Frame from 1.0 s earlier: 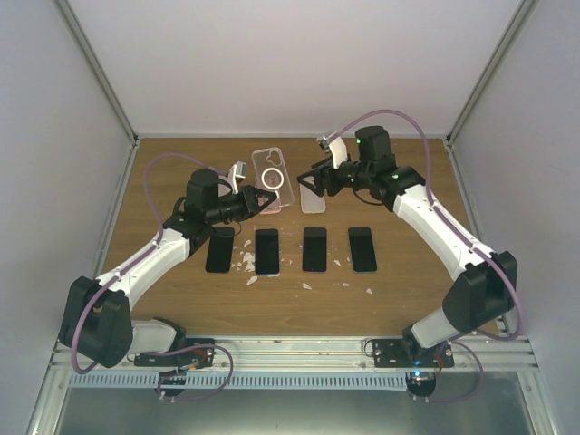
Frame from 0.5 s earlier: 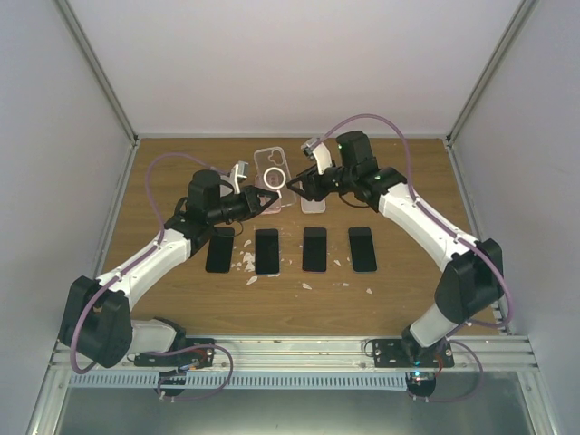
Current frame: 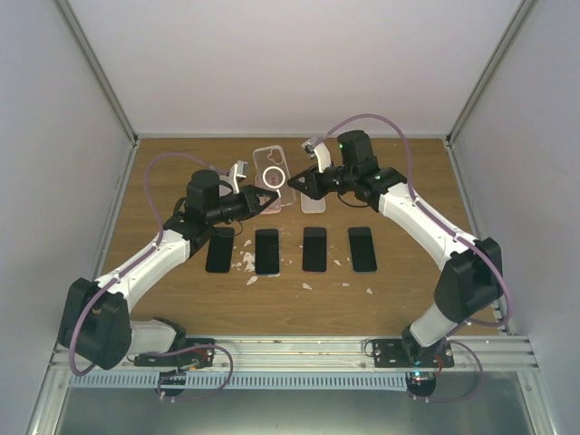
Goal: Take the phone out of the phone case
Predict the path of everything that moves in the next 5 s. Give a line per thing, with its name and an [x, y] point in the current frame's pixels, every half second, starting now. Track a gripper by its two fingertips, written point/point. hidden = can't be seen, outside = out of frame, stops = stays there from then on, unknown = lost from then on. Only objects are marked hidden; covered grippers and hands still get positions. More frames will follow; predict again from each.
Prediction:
clear phone case with white ring: [274, 177] [275, 175] [279, 174] [325, 167] [356, 176] [357, 186] [355, 190] [354, 193] stops
robot's left gripper: [276, 196]/[277, 196] [277, 195]/[278, 194] [278, 195]/[279, 194] [264, 184]/[281, 183] [254, 164]/[273, 169] [242, 160]/[262, 166] [240, 166]/[260, 170] [234, 159]/[254, 162] [229, 157]/[249, 163] [221, 159]/[243, 165] [200, 165]/[228, 171]
robot's right gripper: [289, 183]/[291, 182] [288, 186]/[291, 184] [292, 185]/[293, 185] [336, 177]/[337, 177] [367, 186]/[368, 186] [367, 194]/[368, 194] [364, 197]/[367, 198] [360, 191]/[377, 196] [367, 166]/[387, 164] [351, 168]/[374, 152] [356, 188]/[381, 168]

